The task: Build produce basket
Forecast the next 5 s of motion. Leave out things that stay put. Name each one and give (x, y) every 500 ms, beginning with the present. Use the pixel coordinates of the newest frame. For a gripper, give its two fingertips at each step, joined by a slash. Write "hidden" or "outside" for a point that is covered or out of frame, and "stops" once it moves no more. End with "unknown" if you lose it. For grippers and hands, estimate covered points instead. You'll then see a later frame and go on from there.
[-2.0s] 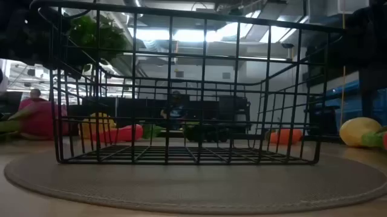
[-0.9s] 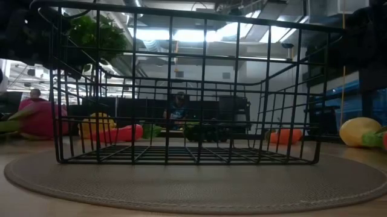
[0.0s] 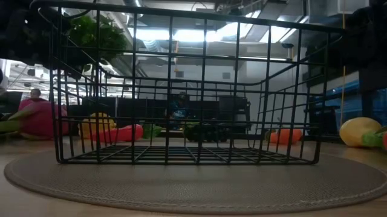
left gripper: (97, 55)/(94, 61) (97, 55)/(94, 61) (97, 55)/(94, 61) (98, 42)/(96, 47) (100, 23)/(99, 28) (101, 25)/(100, 31) (91, 24)/(96, 39) (81, 23)/(93, 47) (77, 24)/(91, 52) (82, 25)/(91, 52) (87, 27)/(91, 53)
right gripper: (307, 53)/(308, 59) (307, 53)/(308, 59) (307, 53)/(308, 59) (312, 35)/(320, 31) (313, 13)/(332, 0) (313, 11)/(339, 0) (311, 14)/(332, 2) (310, 18)/(325, 4) (309, 20)/(320, 5) (307, 20)/(318, 4) (305, 20)/(316, 4)

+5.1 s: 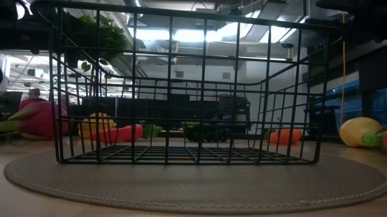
pair of oranges with leaves: (284, 136) (284, 136) (284, 136) (284, 136) (284, 136) (284, 136) (283, 136) (279, 130) (257, 93) (238, 19) (228, 44)
left gripper: (88, 27)/(91, 53) (95, 26)/(94, 50) (98, 20)/(95, 39) (100, 13)/(97, 24) (99, 7)/(98, 16) (99, 5)/(98, 13) stops
right gripper: (305, 20)/(316, 4) (305, 26)/(320, 14) (299, 40)/(320, 40) (286, 57)/(308, 65) (276, 96)/(292, 99) (272, 118)/(285, 119) (272, 129)/(283, 129) (272, 126)/(277, 126) (253, 88)/(261, 89) (233, 17)/(246, 18) (229, 24)/(241, 27)

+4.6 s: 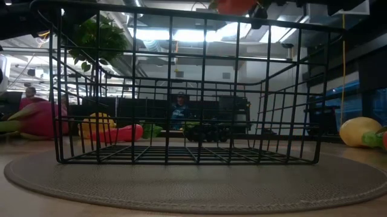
pair of oranges with leaves: (234, 4) (226, 55) (218, 106) (213, 136) (212, 136) (208, 137) stops
black wire basket: (190, 88) (190, 88) (190, 88) (190, 88) (188, 87) (183, 85) stops
round gray leather mat: (197, 177) (197, 177) (197, 177) (196, 178) (195, 179) (192, 183) stops
right gripper: (229, 2)/(243, 4) (229, 30)/(240, 33) (229, 57)/(238, 62) (233, 79)/(239, 85) (240, 82)/(246, 88) (251, 84)/(256, 91) (270, 81)/(277, 89) (318, 89)/(329, 95) (345, 112)/(357, 115) (353, 118)/(367, 120) (367, 113)/(382, 113)

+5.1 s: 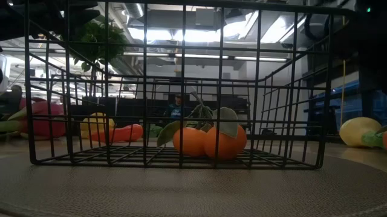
long green gourd: (380, 138) (380, 138) (381, 138) (383, 138) (383, 139) (375, 117) (353, 51) (326, 18) (287, 23) (245, 67) (229, 91)
right gripper: (370, 112)/(385, 112) (371, 117)/(385, 119) (374, 124)/(386, 127) (378, 131)/(386, 136) (379, 133)/(386, 136) (375, 111)/(386, 115) (358, 42)/(375, 45) (322, 8)/(344, 10) (262, 9)/(281, 11) (200, 19)/(227, 21) outside

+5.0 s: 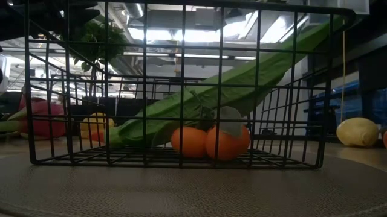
left gripper: (98, 3)/(100, 11) (98, 3)/(100, 11) (98, 3)/(100, 11) (98, 3)/(100, 11) (98, 3)/(100, 11) (98, 3)/(100, 11) (100, 7)/(102, 16) (97, 7)/(102, 15) (97, 10)/(103, 19) (98, 13)/(103, 22) (98, 14)/(103, 23)

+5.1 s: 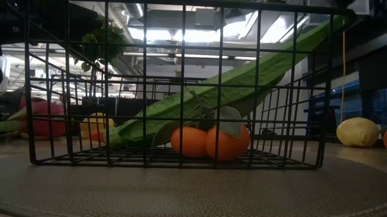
pair of oranges with leaves: (386, 140) (386, 140) (386, 140) (386, 140) hidden hidden (367, 2) hidden (151, 2) (102, 125) (108, 134)
left gripper: (98, 14)/(103, 23) (98, 14)/(103, 23) (98, 14)/(103, 23) (98, 14)/(103, 23) (98, 13)/(103, 22) (98, 12)/(103, 21) (98, 9)/(103, 18) stops

